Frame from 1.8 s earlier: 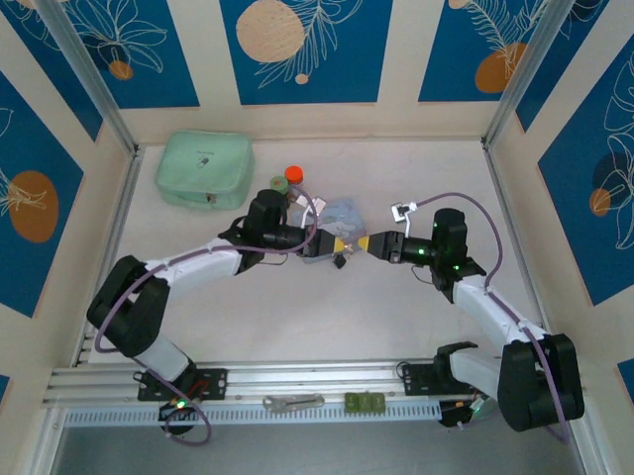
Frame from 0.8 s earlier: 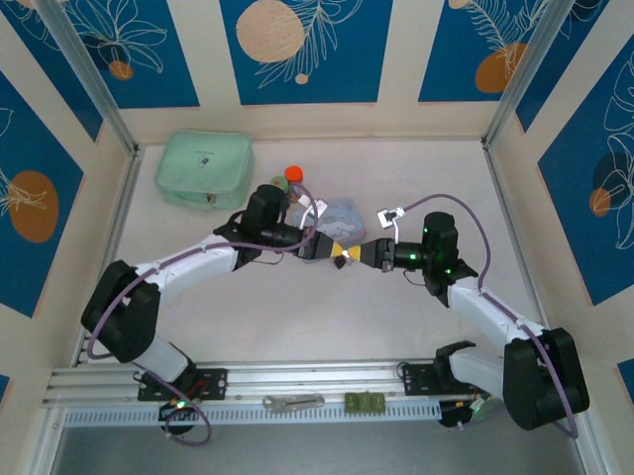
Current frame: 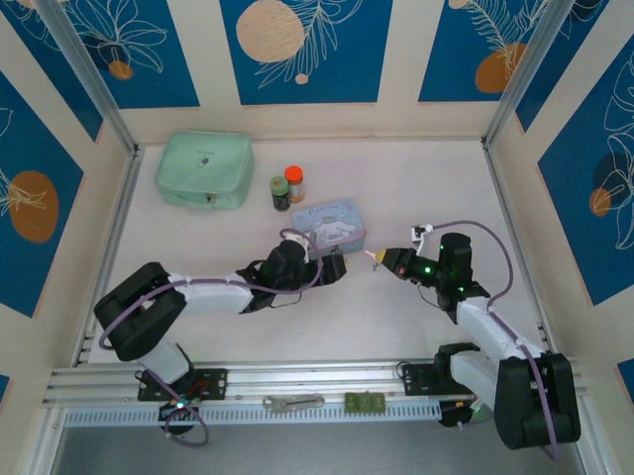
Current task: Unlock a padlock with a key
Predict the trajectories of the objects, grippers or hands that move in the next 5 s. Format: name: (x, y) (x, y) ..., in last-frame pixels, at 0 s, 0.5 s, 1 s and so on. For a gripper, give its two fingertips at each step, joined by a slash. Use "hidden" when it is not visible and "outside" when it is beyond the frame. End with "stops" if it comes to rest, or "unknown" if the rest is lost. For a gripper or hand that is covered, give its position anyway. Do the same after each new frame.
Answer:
light blue tin box: (330, 230) (330, 229) (331, 227) (334, 225) (338, 222) (341, 221) (342, 219) (342, 217) (341, 217) (338, 216) (334, 213)
silver keys on a ring: (374, 259) (379, 261) (379, 261) (375, 262) (370, 264) (367, 262) (365, 258) (365, 255) (364, 254) (361, 253) (357, 249)
left gripper: (336, 251)/(345, 265) (338, 250)/(350, 261) (339, 249)/(350, 258) (343, 244)/(351, 251) (348, 240)/(353, 245) (351, 237)/(355, 241) (352, 235)/(356, 239) (351, 234)/(355, 238) (351, 234)/(355, 237) (349, 232)/(353, 236) (346, 229)/(350, 233)
right gripper: (374, 257)/(375, 254) (380, 259)/(381, 256) (380, 259)/(381, 256) (376, 260)/(377, 257) (370, 262)/(371, 259) (367, 260)/(368, 257) (365, 256)/(366, 253) (365, 253)/(366, 250) (364, 252)/(365, 249) (361, 250)/(362, 247) (358, 246)/(359, 243)

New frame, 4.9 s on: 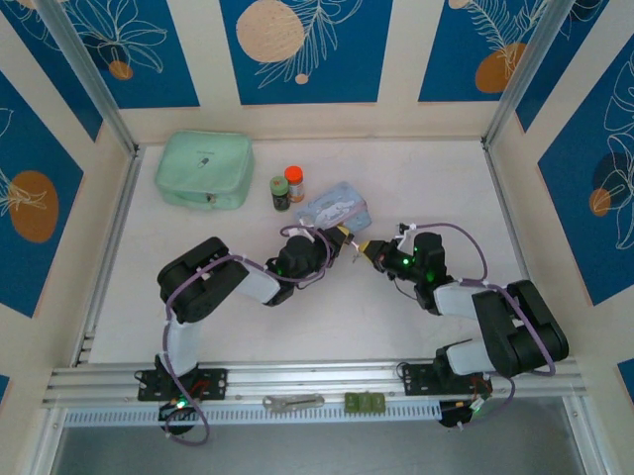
light blue tin box: (334, 214) (336, 213) (335, 213) (335, 214) (334, 211) (332, 207) (333, 211) (338, 227) stops
small black padlock: (348, 237) (349, 237) (347, 237) (346, 238) (343, 236) (341, 233) (345, 246) (347, 262) (350, 267) (351, 267) hidden
silver keys on a ring: (357, 250) (358, 243) (355, 245) (352, 247) (348, 245) (346, 242) (351, 255) (348, 271) (351, 277) stops
left gripper: (346, 230)/(350, 234) (347, 229)/(351, 233) (345, 230)/(349, 234) (344, 230)/(348, 235) (341, 228)/(345, 233) (339, 225)/(343, 230) (345, 239)/(349, 244) (345, 252)/(349, 259) (345, 250)/(350, 259) (311, 244)/(317, 253) (295, 242)/(301, 250)
right gripper: (358, 247)/(359, 244) (359, 240)/(360, 237) (356, 243)/(357, 239) (353, 245)/(354, 241) (349, 243)/(350, 239) (346, 239)/(347, 235) (350, 248)/(353, 236) (366, 256)/(369, 239) (381, 254)/(376, 240) (341, 267)/(338, 252) (339, 275)/(330, 259)

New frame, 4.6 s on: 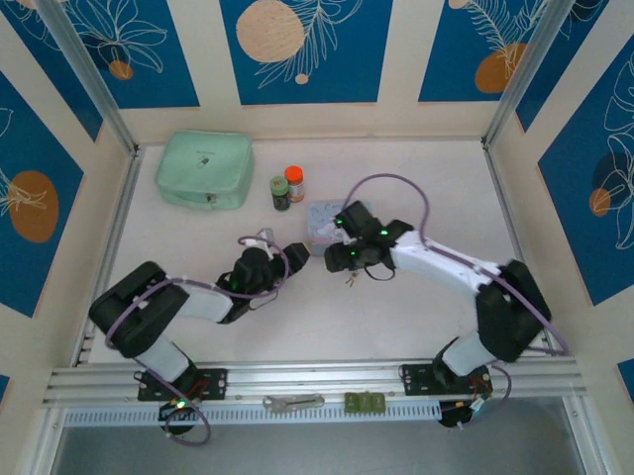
light blue tin box: (340, 228) (340, 228) (340, 227) (339, 224) (336, 221) (327, 218) (313, 213) (304, 220) stops
small black padlock: (351, 267) hidden hidden hidden hidden hidden hidden (302, 248) stops
silver keys on a ring: (352, 279) (352, 279) (351, 278) (347, 273) (341, 267) (331, 261) (317, 253) (312, 257) stops
green-capped spice bottle: (280, 193) (280, 193) (280, 193) (280, 193) (280, 193) (277, 193) (272, 192) (267, 194) stops
left gripper: (303, 243)/(309, 251) (293, 241)/(298, 249) (288, 240)/(294, 248) (288, 240)/(294, 248) (284, 240)/(290, 248) (280, 239)/(287, 247) (277, 239)/(284, 247) (286, 237)/(294, 246) (295, 235)/(303, 245) (298, 236)/(305, 245) (299, 238)/(305, 245)
right gripper: (331, 270)/(328, 255) (341, 277)/(331, 260) (350, 282)/(338, 266) (348, 276)/(339, 263) (344, 269)/(335, 259) (333, 262)/(326, 254) (319, 254)/(312, 248) stops

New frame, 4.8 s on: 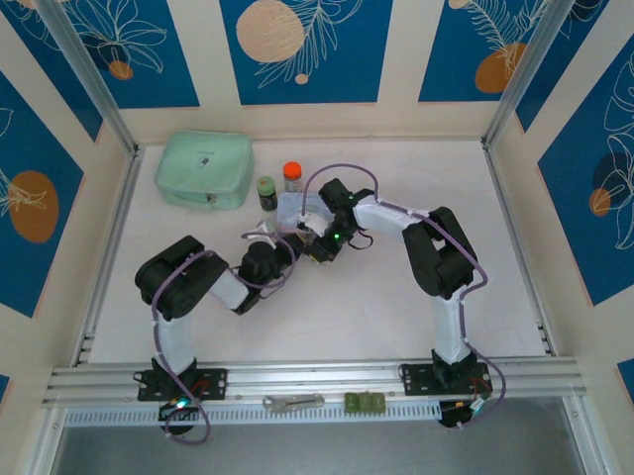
small black padlock: (305, 250) (306, 250) (307, 250) (300, 252) (292, 255) (284, 258) (283, 262) (284, 266) stops
silver keys on a ring: (314, 259) (314, 261) (315, 263) (309, 265) (302, 267) (295, 269) (294, 272) (296, 276) stops
left gripper: (298, 237)/(305, 245) (300, 238)/(306, 245) (301, 239)/(306, 245) (294, 242)/(299, 247) (285, 245)/(289, 250) (275, 249)/(280, 253) (274, 250)/(281, 256) (274, 250)/(283, 260) (248, 248)/(267, 255) (204, 243)/(239, 244) (168, 239)/(217, 236)
right gripper: (316, 260)/(309, 253) (318, 254)/(312, 247) (320, 249)/(315, 240) (320, 241)/(316, 232) (319, 234)/(317, 224) (318, 226)/(317, 215) (344, 228)/(343, 216) (376, 233)/(376, 219) (391, 236)/(392, 220) (395, 238)/(395, 220) (398, 240)/(398, 221)

